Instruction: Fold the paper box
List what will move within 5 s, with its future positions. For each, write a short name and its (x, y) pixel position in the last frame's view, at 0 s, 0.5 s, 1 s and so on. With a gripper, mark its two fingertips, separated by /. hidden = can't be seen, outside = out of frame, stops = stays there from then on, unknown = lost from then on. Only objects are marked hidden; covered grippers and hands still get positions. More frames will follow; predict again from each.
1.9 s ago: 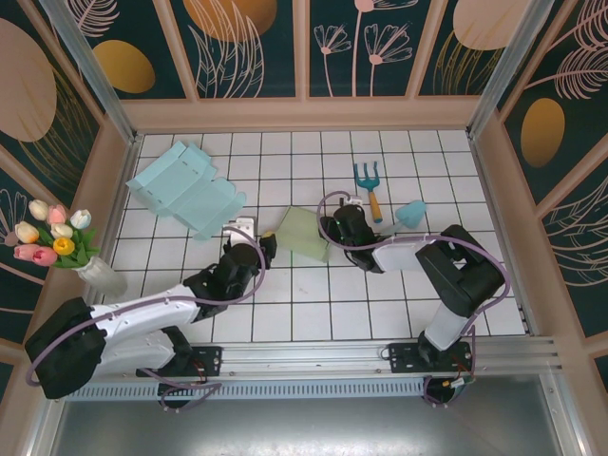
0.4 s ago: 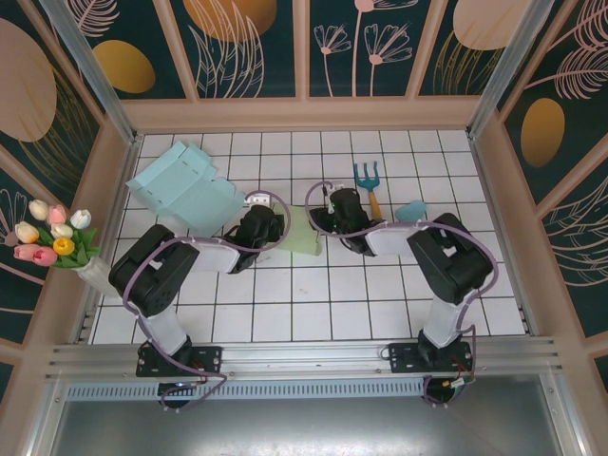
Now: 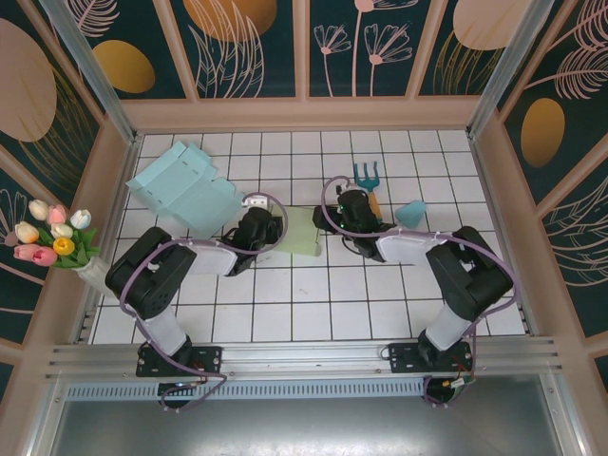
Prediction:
robot's left gripper: (260, 219)/(275, 219) (259, 220)/(275, 221) (249, 217)/(279, 210) (254, 229)/(282, 216) (253, 239)/(279, 222) (256, 240)/(280, 223) (256, 237)/(282, 220) (255, 243)/(282, 226) (258, 242)/(283, 226) stops
robot's right gripper: (318, 212)/(334, 213) (314, 221)/(325, 223) (313, 221)/(324, 222) (313, 221)/(324, 222) (313, 221)/(324, 222) (313, 221)/(324, 222) (313, 220)/(324, 222) (313, 221)/(324, 222) (314, 221)/(325, 222) (315, 220)/(326, 222) (322, 226)/(333, 228)

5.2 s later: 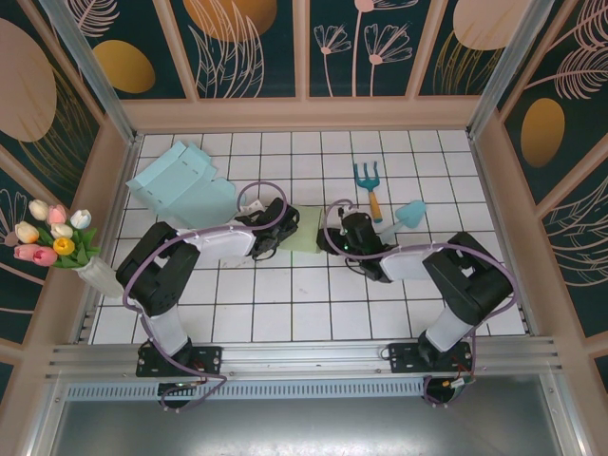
robot's right gripper: (320, 234)/(332, 234) (309, 244)/(320, 245) (309, 246)/(319, 247) (309, 247)/(318, 247) (311, 249)/(320, 248) (316, 251)/(325, 250) (327, 246)/(336, 245) (323, 244)/(334, 243) (316, 246)/(328, 246) (311, 246)/(321, 246) (310, 245)/(319, 244)

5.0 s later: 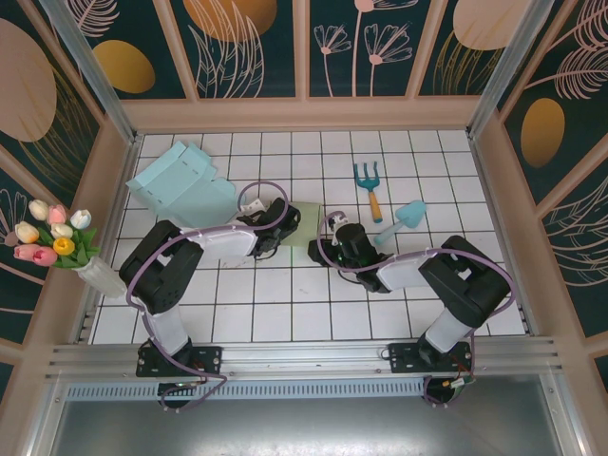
robot's right gripper: (310, 245)/(319, 244) (311, 244)/(320, 244) (313, 242)/(321, 241) (313, 243)/(321, 241) (315, 242)/(322, 239) (316, 241)/(322, 240) (316, 241)/(322, 239) (320, 240)/(326, 238) (320, 236)/(322, 236) (314, 229)/(315, 228) (322, 224)/(322, 224)

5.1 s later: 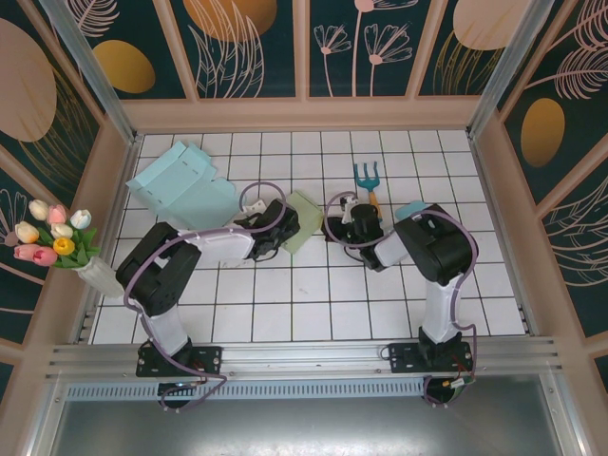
robot's left gripper: (267, 239)/(288, 225) (269, 240)/(292, 229) (269, 240)/(295, 235) (254, 203)/(286, 203) (274, 199)/(302, 204) (306, 207)/(326, 210) (279, 202)/(304, 201) (283, 204)/(306, 203) (291, 204)/(312, 201) (279, 207)/(304, 203) (267, 232)/(291, 229)
robot's right gripper: (323, 221)/(323, 221) (322, 219)/(323, 219) (323, 219)/(323, 219) (323, 219)/(323, 219) (324, 217)/(324, 217) (323, 217)/(323, 217) (323, 217)/(323, 217) (323, 217)/(324, 217) (325, 216)/(325, 216) (334, 224)/(334, 224) (326, 247)/(326, 247)

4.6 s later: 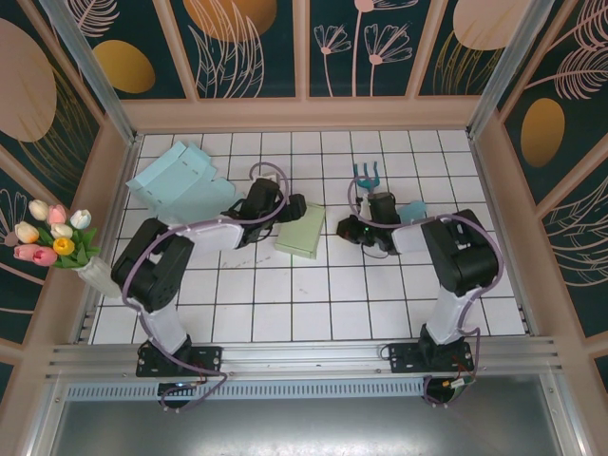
green paper box: (300, 229) (302, 229) (304, 230) (306, 230) (308, 230) (309, 229) (311, 227) (321, 202) (327, 183) stops
robot's left gripper: (274, 206)/(300, 202) (269, 233)/(292, 229) (279, 239)/(299, 234) (277, 230)/(299, 223) (256, 234)/(278, 225) (275, 241)/(293, 231) (283, 235)/(299, 226) (296, 193)/(317, 187) (301, 176)/(323, 171) (278, 180)/(303, 174) (199, 197)/(226, 182)
robot's right gripper: (337, 229)/(337, 230) (323, 250)/(323, 250) (315, 254)/(315, 255) (305, 263)/(306, 263) (332, 230)/(348, 232) (332, 214)/(347, 215) (325, 216)/(336, 215) (340, 200)/(350, 202) (346, 184)/(356, 186) (355, 184)/(367, 188) (342, 198)/(357, 198)

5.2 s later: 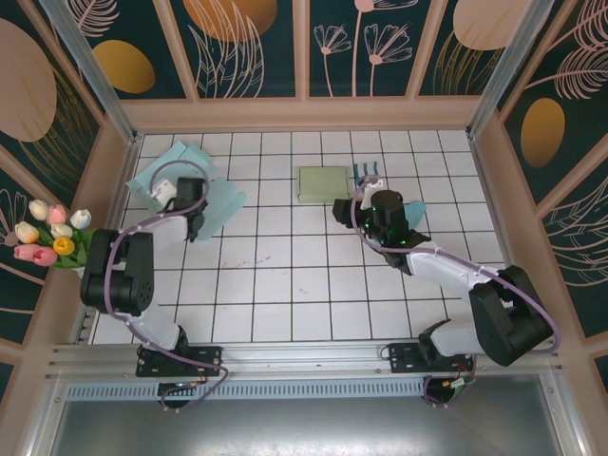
light blue flat box blank: (186, 190) (186, 190) (193, 188) (200, 186) (211, 185) (243, 188) (280, 213) (305, 244) (293, 240) (296, 247) (298, 248)
robot's left gripper: (164, 218)/(188, 198) (140, 219)/(158, 196) (144, 206)/(155, 192) (149, 206)/(152, 204) (167, 194)/(168, 194) (196, 194)/(197, 194) (225, 211)/(226, 211) (256, 229)/(256, 228) (244, 225)/(244, 225) (248, 237)/(248, 237) (250, 236)/(250, 236)
robot's right gripper: (337, 201)/(352, 200) (316, 222)/(330, 217) (313, 231)/(326, 224) (315, 229)/(328, 222) (321, 224)/(335, 218) (338, 211)/(354, 208) (346, 217)/(362, 216) (350, 217)/(367, 217) (325, 203)/(338, 193) (319, 201)/(324, 186) (319, 205)/(320, 190)

